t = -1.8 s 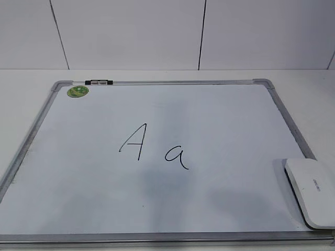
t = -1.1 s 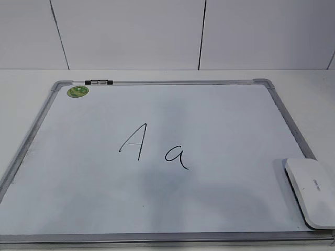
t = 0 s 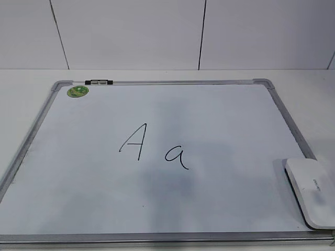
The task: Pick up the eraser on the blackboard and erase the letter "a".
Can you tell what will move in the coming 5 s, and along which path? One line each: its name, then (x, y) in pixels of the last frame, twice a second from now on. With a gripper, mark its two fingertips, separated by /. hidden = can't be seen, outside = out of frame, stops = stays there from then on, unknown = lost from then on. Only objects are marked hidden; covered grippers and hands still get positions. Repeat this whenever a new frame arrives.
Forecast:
robot's right gripper: outside outside outside (328, 178)/outside (308, 187)/outside (303, 194)/outside (296, 191)/outside (293, 193)/(334, 197) (290, 198)/(331, 201) (292, 198)/(327, 201) (294, 198)/(327, 201)

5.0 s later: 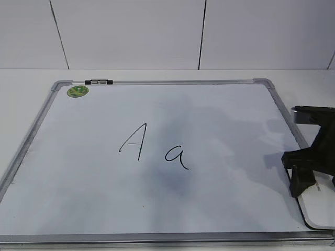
white eraser: (316, 192) (315, 182) (309, 170) (292, 161) (280, 155) (275, 154) (272, 155) stops
robot's left gripper: outside outside outside outside outside outside outside outside (5, 117)/(17, 116) (15, 135)/(27, 134) (20, 141)/(31, 140)
robot's right gripper: (294, 198)/(327, 201) (293, 187)/(327, 190) (286, 175)/(319, 178) (265, 174)/(297, 172) (258, 154)/(289, 152) (251, 155)/(281, 154) (248, 156)/(278, 155) stops

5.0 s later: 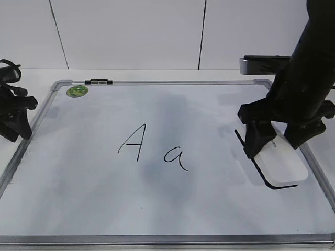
white eraser: (272, 155) (272, 155) (263, 156) (232, 139) (216, 146) (204, 146) (201, 154) (194, 160) (189, 163) (187, 164) (185, 165)
robot's left gripper: (20, 141)/(31, 140) (24, 144)/(31, 143) (28, 143)/(29, 143) stops
robot's right gripper: (248, 157)/(277, 154) (248, 157)/(277, 154) (242, 160)/(270, 158) (210, 142)/(236, 135) (196, 149)/(220, 142) (184, 148)/(208, 141) (183, 161)/(206, 154) (178, 166)/(201, 158) (157, 182)/(180, 169) (162, 178)/(186, 166) (173, 168)/(197, 160)

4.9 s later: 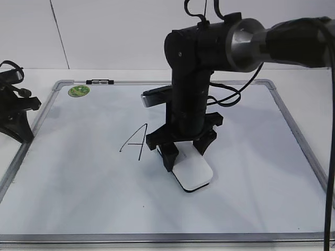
white eraser: (185, 165) (184, 166) (184, 167) (190, 160) (221, 123) (252, 86) (277, 72) (288, 98) (289, 121) (288, 126) (286, 130)
robot's right gripper: (171, 171)/(195, 162) (194, 156)/(217, 150) (182, 163)/(205, 154) (163, 176)/(187, 164) (161, 130)/(187, 119) (208, 83)/(236, 75) (262, 68)/(292, 65) (274, 106)/(303, 105) (267, 128)/(293, 127) (269, 129)/(295, 128) (267, 132)/(294, 131)

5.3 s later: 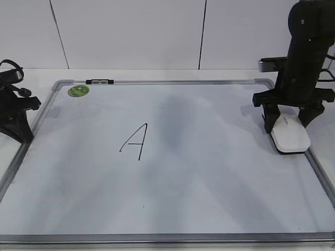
robot's left gripper: (32, 144)/(32, 143) (32, 143)/(33, 143) (32, 143)/(33, 143) (32, 144)/(35, 143) (15, 119)/(31, 116) (4, 73)/(22, 67) outside outside outside outside outside
robot's right gripper: (267, 133)/(294, 132) (266, 135)/(292, 134) (263, 135)/(295, 134) (266, 134)/(298, 132) (267, 123)/(300, 121) (291, 68)/(326, 68) outside outside outside outside outside

